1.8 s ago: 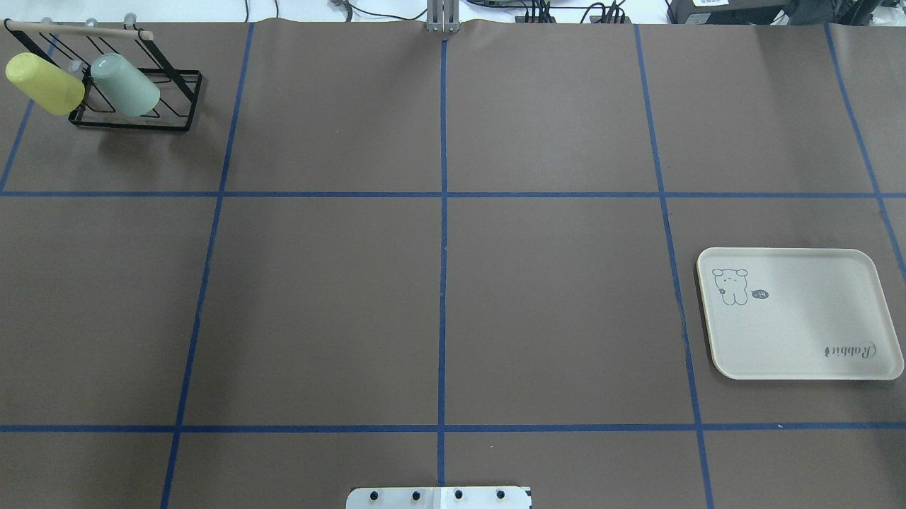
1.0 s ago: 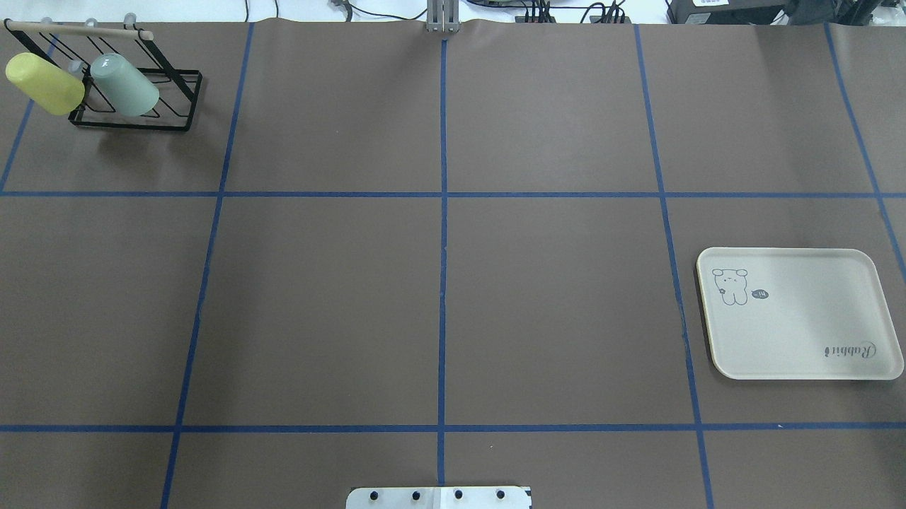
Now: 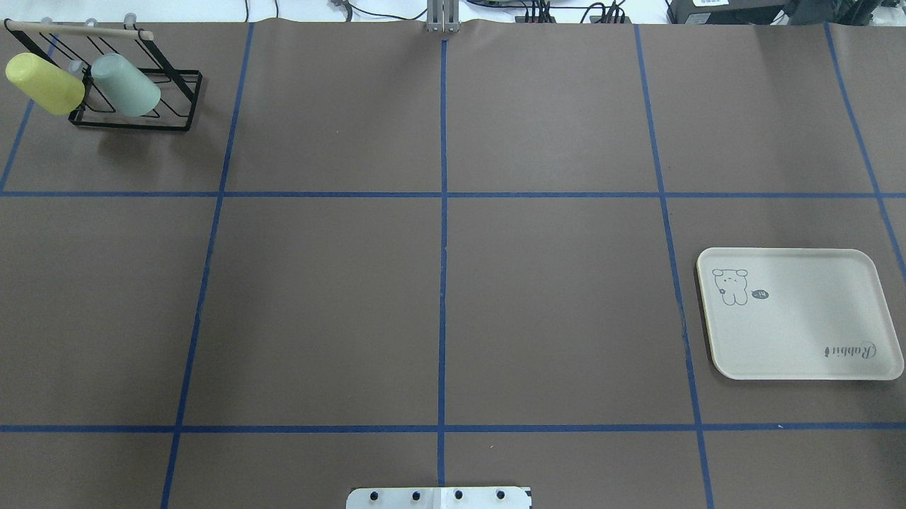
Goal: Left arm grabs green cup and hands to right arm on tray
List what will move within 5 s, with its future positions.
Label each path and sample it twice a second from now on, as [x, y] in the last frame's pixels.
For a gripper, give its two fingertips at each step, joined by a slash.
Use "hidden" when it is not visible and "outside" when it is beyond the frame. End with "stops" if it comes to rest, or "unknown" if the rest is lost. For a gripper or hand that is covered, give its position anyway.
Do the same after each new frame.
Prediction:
robot's left gripper: outside outside outside/[57, 101] [60, 92]/[116, 97] [80, 90]/[133, 95] [87, 85]/[139, 90] [92, 81]/[142, 87] [94, 78]/[142, 84] [93, 78]/[140, 84] [96, 75]/[141, 81] [103, 71]/[140, 76]
robot's right gripper: outside outside outside outside outside [902, 262]/outside stops

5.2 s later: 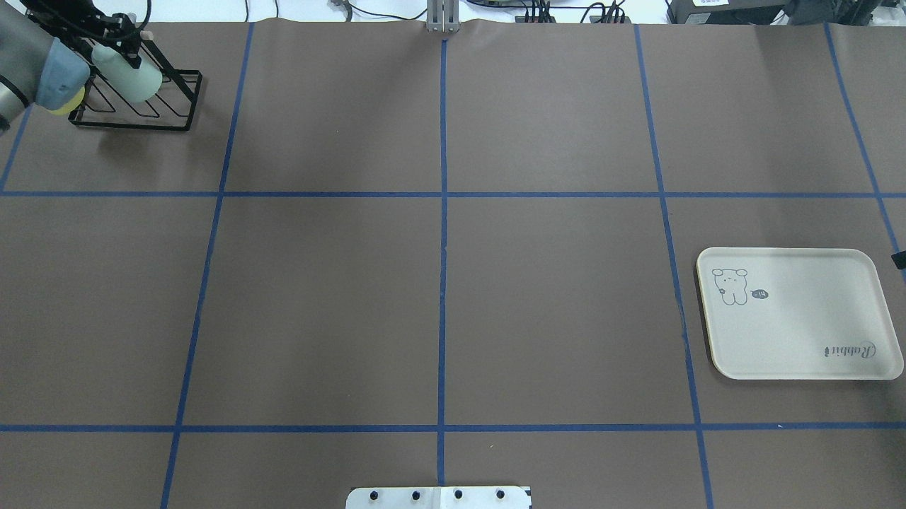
pale green cup: [127, 71] [137, 57] [147, 42] [158, 29] [289, 75] [366, 110] [433, 120] [448, 107] [445, 122] stops
robot's left gripper: [98, 61]/[136, 65] [69, 24]/[110, 27] [46, 5]/[94, 7] [123, 26]/[169, 12] [261, 84]/[299, 54] [338, 126]/[369, 84] [404, 145]/[425, 89] [425, 150]/[428, 80] [424, 166]/[421, 94] stops
robot's right gripper: [900, 263]/outside [897, 265]/outside [883, 252]/outside [834, 204]/[880, 187] [733, 159]/[782, 152] [644, 158]/[690, 168] [584, 147]/[623, 177] [559, 137]/[590, 181] [531, 111]/[555, 175] [511, 120]/[533, 188] [506, 131]/[525, 201]

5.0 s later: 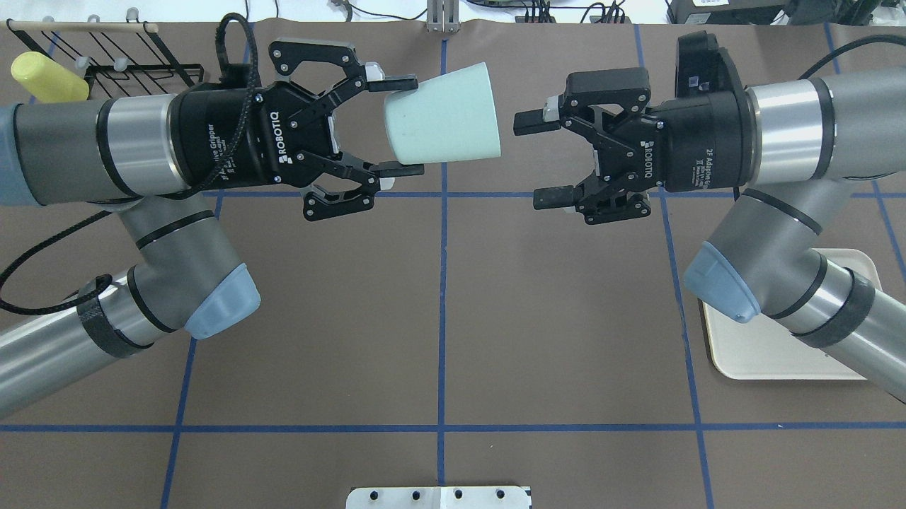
pale green cup: [443, 117] [463, 137] [472, 144] [478, 153] [480, 162] [487, 167] [498, 173] [564, 183] [633, 202] [739, 224] [788, 256]
robot's left gripper: [430, 165]/[424, 91] [444, 181]/[438, 107] [454, 188]/[448, 114] [459, 197]/[454, 124] [461, 206]/[457, 134] [450, 220]/[443, 125] [410, 221]/[400, 127] [329, 212]/[325, 138] [289, 202]/[309, 144] [274, 199]/[303, 147] [269, 200]/[301, 149]
robot's right gripper: [505, 133]/[524, 202] [494, 144]/[511, 211] [486, 159]/[499, 211] [486, 177]/[491, 199] [493, 182]/[496, 199] [504, 194]/[504, 196] [529, 201]/[529, 203] [587, 202]/[587, 204] [691, 215]/[692, 216] [763, 229]/[764, 229] [814, 258]/[815, 259]

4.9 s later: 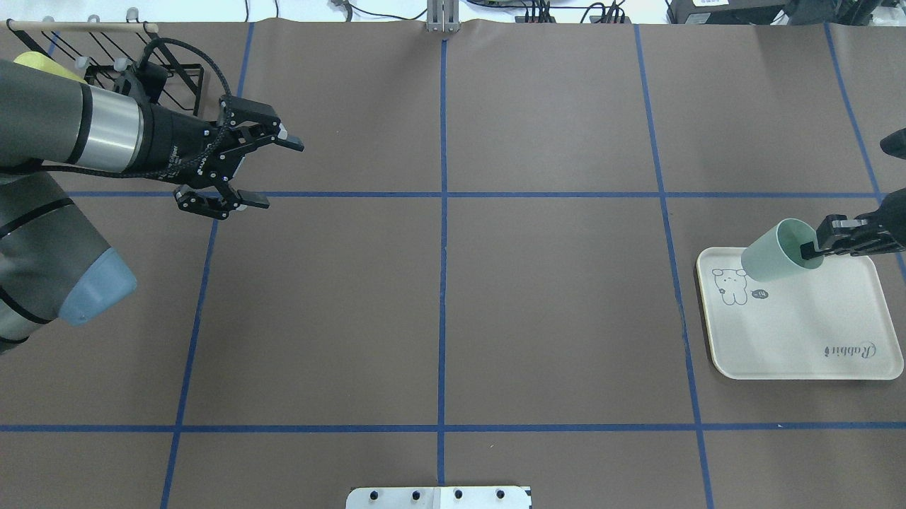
pale green cup: [781, 252] [815, 275] [822, 284] [827, 291] [830, 298] stops
robot's left gripper: [270, 200]/[301, 149] [271, 201]/[303, 149] [271, 201]/[304, 149] [272, 201]/[305, 148] [271, 200]/[304, 147] [271, 198]/[304, 145] [226, 179]/[266, 133] [70, 157]/[116, 133] outside outside outside
robot's right gripper: [804, 253]/[806, 253] [839, 275]/[841, 275] [848, 286]/[850, 287] [853, 292]/[855, 292] [852, 294]/[859, 295] [840, 278]/[889, 282] [870, 246]/outside outside outside outside outside

